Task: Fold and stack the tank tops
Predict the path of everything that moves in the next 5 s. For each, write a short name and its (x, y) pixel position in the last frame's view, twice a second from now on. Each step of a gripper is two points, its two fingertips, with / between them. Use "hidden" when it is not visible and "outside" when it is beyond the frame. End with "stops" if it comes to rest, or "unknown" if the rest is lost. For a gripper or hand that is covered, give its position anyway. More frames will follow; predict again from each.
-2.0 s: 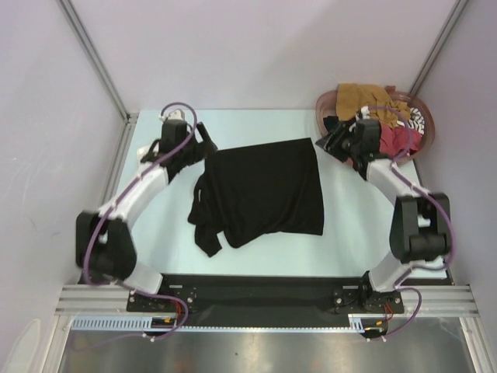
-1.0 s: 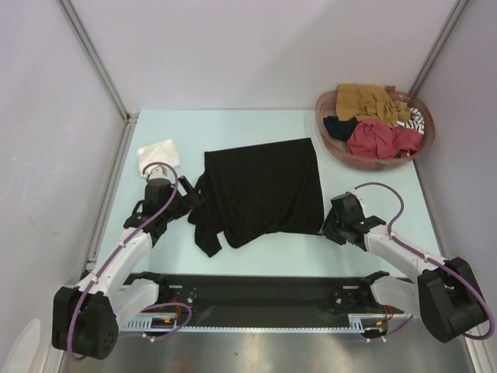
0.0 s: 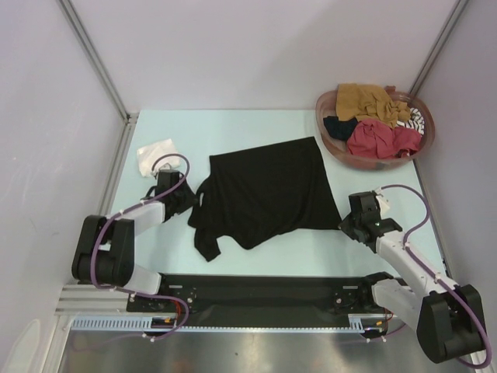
left gripper: (195, 197)/(197, 200) (193, 191)/(195, 194) (171, 148)/(183, 164) (177, 179)/(198, 201) (178, 196)/(195, 220) (175, 203)/(188, 222) (173, 210)/(180, 224) (207, 219)/(213, 237) (210, 231)/(209, 244) (203, 224)/(206, 240) (197, 214)/(207, 235)

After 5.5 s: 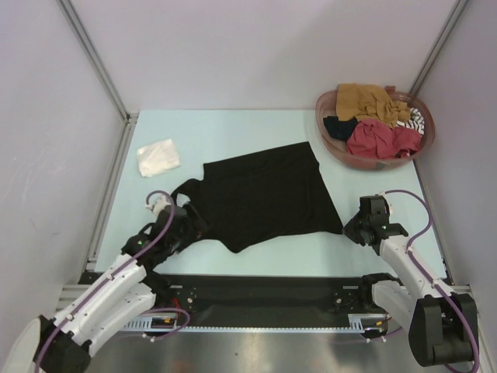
left gripper: (190, 204)/(208, 229) (212, 219)/(225, 238) (231, 233)/(238, 245) (234, 241)/(237, 247) (229, 247)/(230, 252) (224, 232)/(238, 250) (232, 239)/(239, 251) (224, 252)/(226, 256) (224, 253)/(225, 256) (219, 242)/(221, 246) (222, 237)/(227, 247)
right gripper: (342, 229)/(344, 232) (342, 229)/(344, 232) (342, 228)/(344, 232) (342, 228)/(344, 232) (344, 228)/(345, 232) (344, 228)/(346, 232) (344, 228)/(346, 232) (344, 228)/(345, 232) (341, 226)/(343, 229) (341, 214)/(342, 217) (343, 214)/(344, 217)

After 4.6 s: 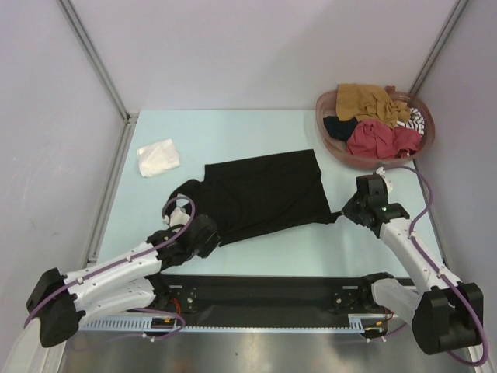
black tank top: (252, 198) (252, 201) (252, 204) (252, 204) (252, 204) (252, 204) (253, 204) (253, 205) (253, 207) (250, 204) (256, 185)
left gripper: (218, 239)/(220, 243) (224, 237)/(230, 248) (232, 237)/(240, 255) (248, 249)/(244, 265) (242, 257)/(237, 267) (238, 262)/(234, 268) (236, 264)/(234, 268) (236, 264)/(233, 268) (234, 262)/(232, 266) (229, 238)/(226, 242) (208, 182)/(206, 186)
right gripper: (341, 211)/(342, 214) (343, 216)/(345, 219) (345, 220)/(347, 223) (343, 221)/(345, 224) (344, 221)/(345, 224) (344, 221)/(346, 224) (345, 218)/(346, 221) (346, 214)/(347, 217) (346, 216)/(347, 219) (349, 193)/(351, 196) (371, 127)/(373, 132)

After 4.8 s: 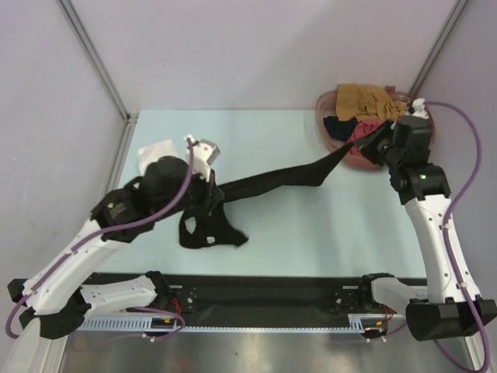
black tank top: (244, 194) (249, 202) (224, 239) (222, 235) (221, 231) (227, 224) (233, 217) (236, 213) stops
left gripper: (222, 194)/(221, 199) (197, 176)/(196, 180) (206, 186)/(204, 190) (212, 184)/(211, 188) (210, 174)/(208, 179) (211, 176)/(209, 180) (211, 177)/(210, 182) (212, 177)/(210, 181) (211, 173)/(209, 178) (210, 170)/(209, 174) (210, 168)/(208, 173)
right gripper: (353, 141)/(356, 145) (395, 116)/(398, 135) (358, 155)/(369, 180) (280, 214)/(294, 230) (249, 235)/(257, 262) (252, 221)/(259, 249) (255, 208)/(261, 237) (248, 207)/(251, 234) (221, 226)/(223, 248) (195, 246)/(194, 262) (188, 250)/(185, 265)

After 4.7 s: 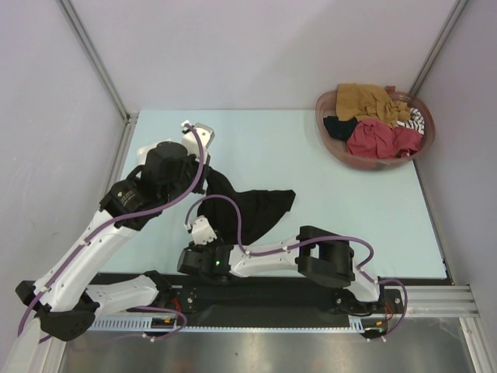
black tank top: (237, 211) (237, 211) (241, 204) (249, 192) (255, 183) (261, 193) (266, 202) (262, 205) (258, 207) (269, 215) (272, 203)
left gripper: (210, 168)/(208, 173) (210, 168)/(208, 173) (205, 162)/(204, 167) (197, 152)/(196, 156) (177, 151)/(176, 155) (168, 156)/(167, 161) (199, 141)/(197, 145) (188, 140)/(187, 145) (177, 139)/(176, 144) (211, 161)/(211, 166) (220, 155)/(220, 160)
right gripper: (182, 255)/(180, 269) (192, 246)/(189, 261) (232, 213)/(230, 225) (293, 163)/(294, 170) (352, 134)/(354, 139) (368, 135)/(369, 140) (332, 118)/(333, 123) (339, 116)/(340, 121) (345, 114)/(347, 119) (324, 140)/(327, 144) (312, 134)/(316, 138)

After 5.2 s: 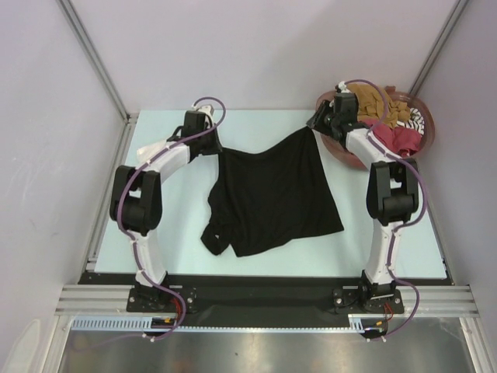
black tank top: (272, 196) (272, 198) (272, 198) (272, 198) (272, 198) (272, 198) (271, 198) (271, 198) (266, 199) (262, 200) (262, 200)
left gripper: (221, 147)/(221, 151) (204, 128)/(215, 155) (190, 159)/(210, 179) (183, 180)/(209, 198) (185, 182)/(207, 203) (205, 182)/(218, 207) (206, 191)/(215, 208) (208, 201)/(211, 208) (185, 202)/(186, 208) (167, 189)/(157, 216) (179, 190)/(170, 212)
right gripper: (307, 124)/(312, 128) (310, 136)/(323, 144) (327, 186)/(339, 195) (336, 212)/(347, 221) (336, 222)/(346, 234) (338, 222)/(344, 231) (340, 222)/(344, 229) stops

